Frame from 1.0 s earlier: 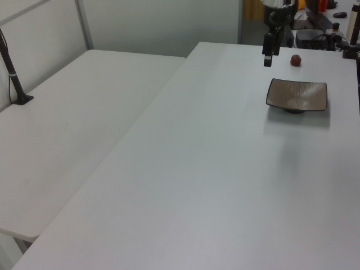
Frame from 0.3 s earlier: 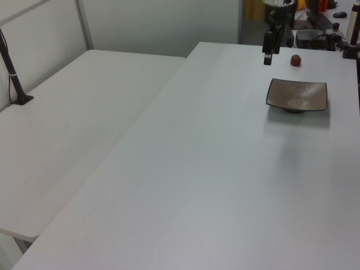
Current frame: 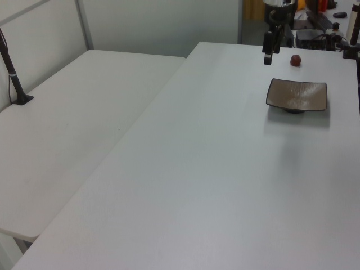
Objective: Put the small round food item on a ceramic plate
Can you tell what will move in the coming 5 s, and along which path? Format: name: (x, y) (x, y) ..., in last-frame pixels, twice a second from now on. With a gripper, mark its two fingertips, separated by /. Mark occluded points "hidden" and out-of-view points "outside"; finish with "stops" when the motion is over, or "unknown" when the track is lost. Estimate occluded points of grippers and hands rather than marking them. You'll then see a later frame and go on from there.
small round reddish-brown food item: (296, 60) (296, 60) (296, 60) (296, 60) (296, 60) (296, 60) (296, 60) (296, 61) (296, 59) (293, 47) (295, 47)
gripper: (275, 54)/(268, 65) (276, 43)/(268, 56) (280, 26)/(275, 40) (279, 30)/(288, 45) (286, 32)/(304, 41) (288, 47)/(308, 51) (289, 53)/(308, 56) (296, 56)/(303, 57) (298, 55)/(300, 56) (296, 44)/(298, 45) (300, 46)/(301, 48)

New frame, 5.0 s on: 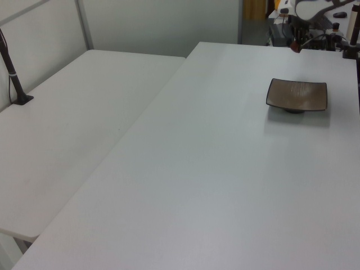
small round reddish-brown food item: (295, 47) (294, 51) (290, 62) (286, 96) (290, 98) stops
gripper: (299, 47)/(300, 48) (298, 53)/(299, 54) (294, 66)/(295, 67) (293, 64)/(297, 69) (293, 55)/(296, 64) (281, 53)/(275, 64) (275, 55)/(269, 66) (277, 54)/(269, 64) stops

